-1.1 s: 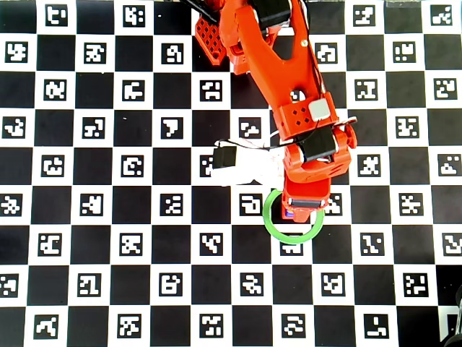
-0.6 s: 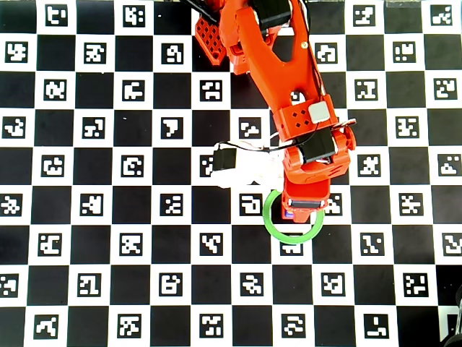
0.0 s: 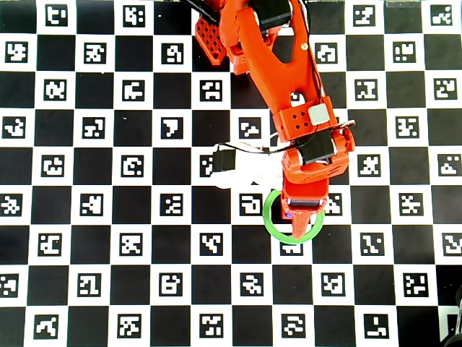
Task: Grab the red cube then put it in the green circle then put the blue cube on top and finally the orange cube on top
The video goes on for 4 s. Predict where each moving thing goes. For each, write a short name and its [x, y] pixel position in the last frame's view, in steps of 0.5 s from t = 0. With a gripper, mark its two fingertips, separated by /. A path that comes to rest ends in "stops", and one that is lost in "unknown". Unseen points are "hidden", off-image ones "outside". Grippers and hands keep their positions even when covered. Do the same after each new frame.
red robot gripper: [297, 238]/[298, 194] [295, 233]/[297, 191] [305, 220]/[302, 179] [282, 170]/[276, 150] [222, 153]/[217, 150] [241, 153]/[235, 150] [240, 145]/[234, 142] [238, 137]/[232, 134] [237, 129]/[231, 127]

